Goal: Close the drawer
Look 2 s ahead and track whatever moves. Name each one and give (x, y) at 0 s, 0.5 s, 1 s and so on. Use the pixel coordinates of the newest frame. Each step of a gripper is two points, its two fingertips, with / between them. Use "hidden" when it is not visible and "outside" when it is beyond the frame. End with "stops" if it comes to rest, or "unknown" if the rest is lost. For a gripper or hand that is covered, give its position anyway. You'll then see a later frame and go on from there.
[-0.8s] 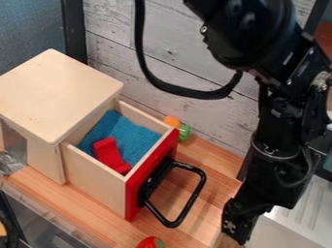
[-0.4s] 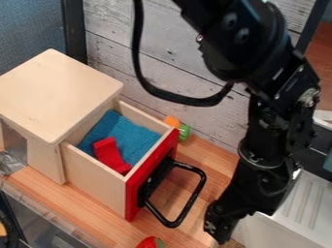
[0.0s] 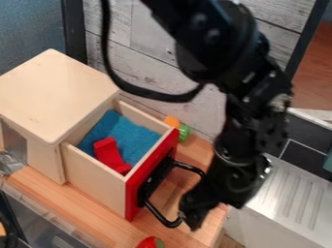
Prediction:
wooden drawer with red front: (126, 159) (121, 158) (116, 156) (101, 148) (79, 136)
red block: (110, 157) (106, 155) (101, 153) (87, 146) (74, 139)
blue cloth: (119, 142) (115, 140) (111, 138) (98, 131) (87, 124)
black robot gripper: (183, 217)/(194, 229) (156, 206)/(167, 218) (130, 195)/(139, 207) (103, 184)/(113, 194) (79, 172)/(88, 181)

